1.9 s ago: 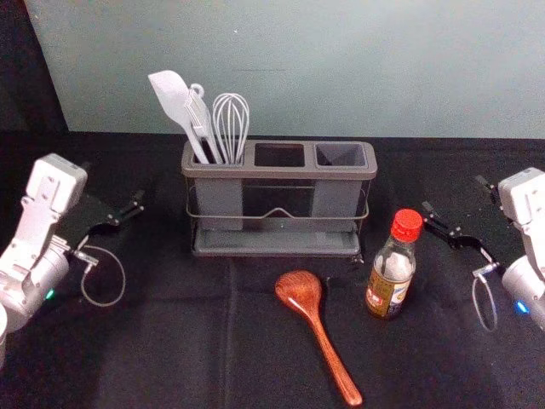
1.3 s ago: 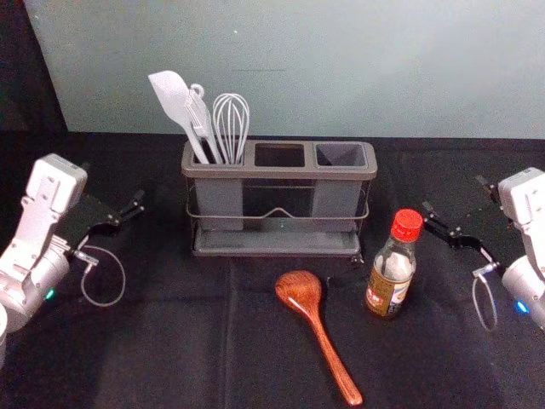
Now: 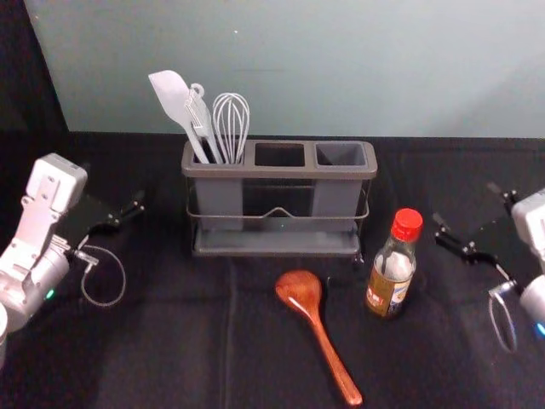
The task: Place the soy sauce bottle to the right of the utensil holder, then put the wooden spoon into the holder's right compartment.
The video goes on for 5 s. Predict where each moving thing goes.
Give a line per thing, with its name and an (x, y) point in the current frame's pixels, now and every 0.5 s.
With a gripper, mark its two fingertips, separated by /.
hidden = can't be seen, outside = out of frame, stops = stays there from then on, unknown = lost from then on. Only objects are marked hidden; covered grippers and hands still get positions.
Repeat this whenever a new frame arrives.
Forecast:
soy sauce bottle with red cap: (393, 267) (393, 267) (393, 267) (393, 267) (393, 267) (393, 267) (394, 265) (408, 245) (419, 215) (405, 199) (398, 194)
robot's right gripper: (437, 220)/(488, 191) (450, 252)/(501, 214) (431, 281)/(477, 238) (394, 252)/(441, 218) (373, 232)/(419, 203) (368, 227)/(404, 204) (381, 218)/(399, 206) (398, 196)/(418, 184) (411, 167)/(431, 157) (404, 149)/(423, 142) (394, 142)/(413, 136)

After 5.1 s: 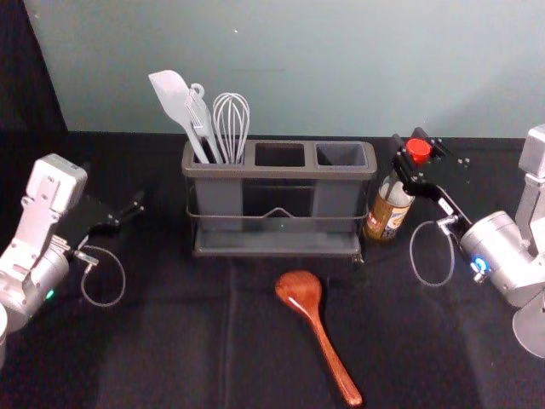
robot's right gripper: (393, 142)/(412, 136) (385, 140)/(417, 131) (387, 125)/(438, 106) (353, 144)/(404, 113) (294, 234)/(337, 195) (283, 279)/(323, 240) (283, 276)/(324, 237) (282, 311)/(321, 271) (307, 300)/(355, 268) (296, 293)/(344, 267) (276, 296)/(322, 272)

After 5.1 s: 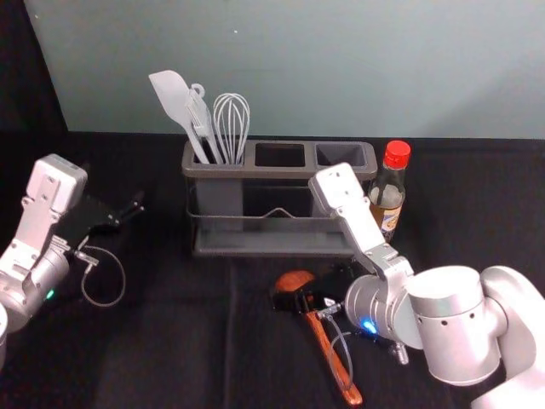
wooden spoon: (318, 331) (318, 331) (318, 331) (318, 331) (319, 325) (324, 315) (335, 273) (353, 239) (373, 208) (393, 177) (388, 125)
robot's right gripper: (273, 297)/(320, 272) (270, 299)/(316, 274) (273, 301)/(318, 276) (274, 301)/(320, 276) (278, 294)/(317, 273) (277, 281)/(316, 255) (281, 245)/(319, 217) (333, 167)/(381, 135) (365, 147)/(422, 117) (363, 147)/(419, 116) (362, 100)/(413, 70)

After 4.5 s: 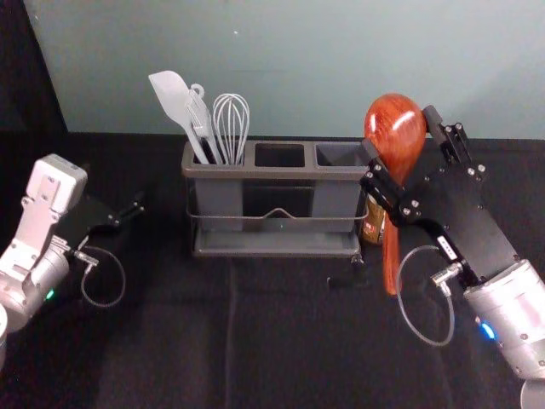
wooden spoon: (393, 177) (388, 125) (376, 81) (357, 53) (341, 49) (336, 56) (336, 80) (341, 95) (347, 114) (353, 134) (359, 154)
robot's right gripper: (363, 147)/(419, 116) (362, 100)/(413, 70) (355, 42)/(400, 13) (332, 22)/outside (314, 19)/outside (311, 25)/(361, 1) (312, 52)/(361, 29) (317, 68)/(365, 45) (318, 78)/(365, 55) (316, 81)/(372, 55) (324, 73)/(381, 49)

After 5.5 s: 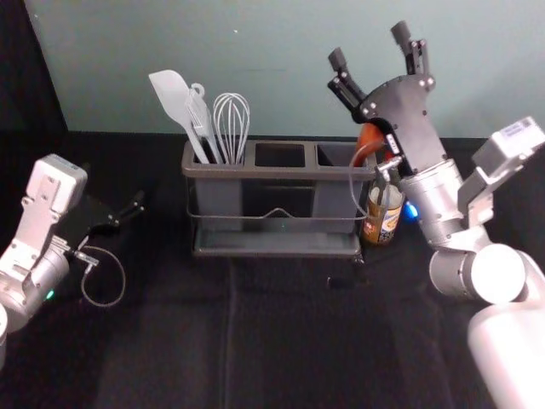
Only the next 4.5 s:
robot's right gripper: (333, 56)/(393, 30) (405, 37)/(477, 9) (477, 41)/outside (470, 89)/(543, 68) (456, 160)/(517, 140) (442, 196)/(496, 171) stops

